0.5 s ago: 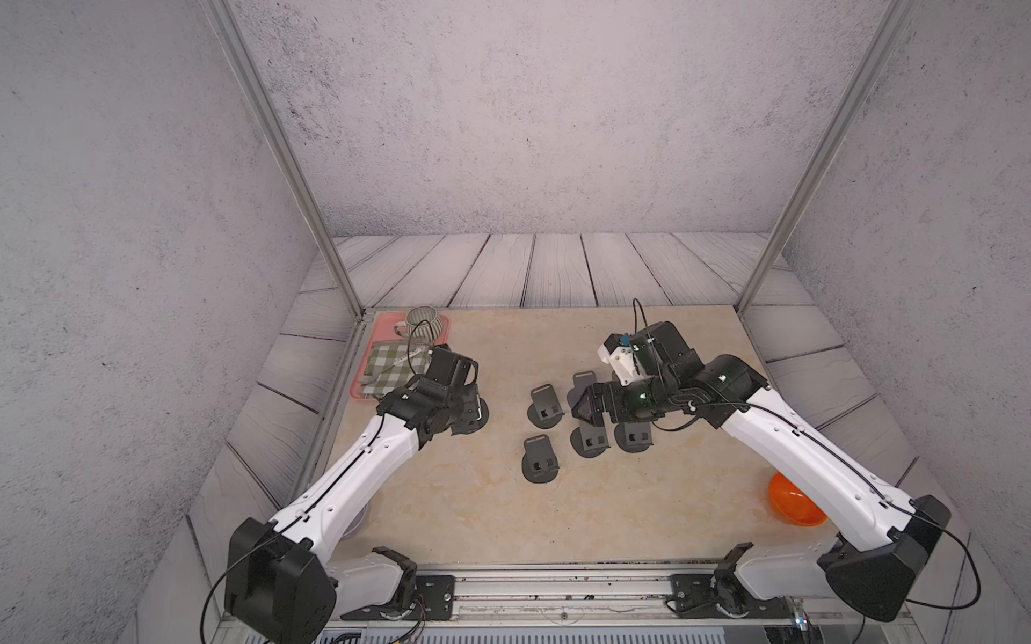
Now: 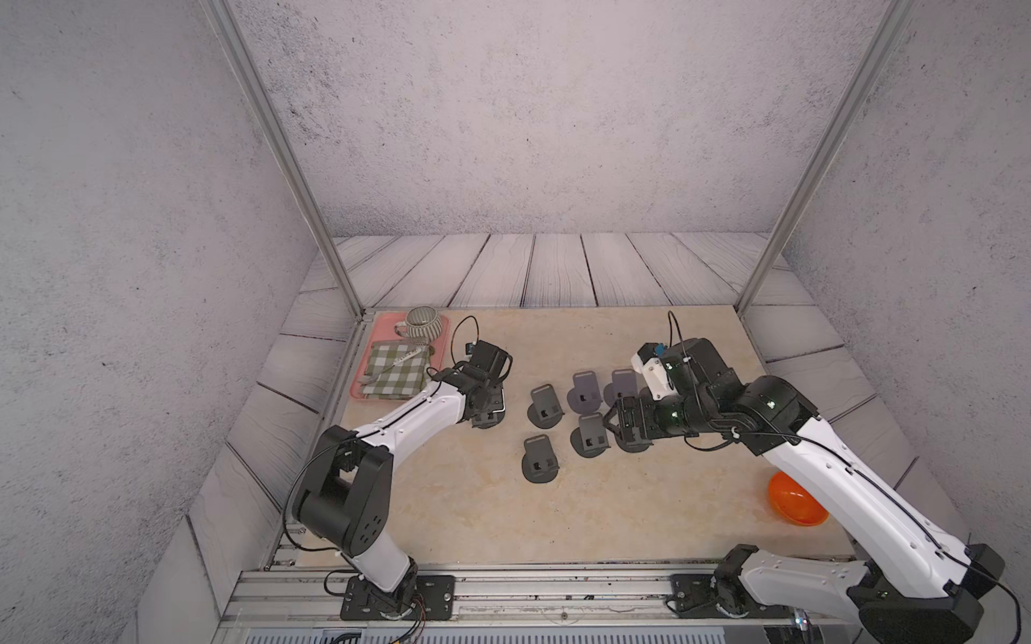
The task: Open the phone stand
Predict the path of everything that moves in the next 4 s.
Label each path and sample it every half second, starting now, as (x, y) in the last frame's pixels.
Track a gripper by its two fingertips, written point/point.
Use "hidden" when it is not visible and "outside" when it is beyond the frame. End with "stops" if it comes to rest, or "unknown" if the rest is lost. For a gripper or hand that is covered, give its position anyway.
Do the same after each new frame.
robot's left gripper: (469, 400)/(494, 396) (475, 396)/(499, 394) (476, 397)/(509, 396) (467, 385)/(508, 385) (403, 406)/(449, 401) (386, 412)/(430, 407) (384, 402)/(425, 396) (391, 400)/(431, 397) (392, 396)/(431, 392)
robot's right gripper: (605, 421)/(647, 417) (619, 428)/(662, 425) (630, 435)/(674, 433) (636, 422)/(683, 417) (670, 389)/(720, 387) (677, 407)/(721, 408) (676, 394)/(718, 397) stops

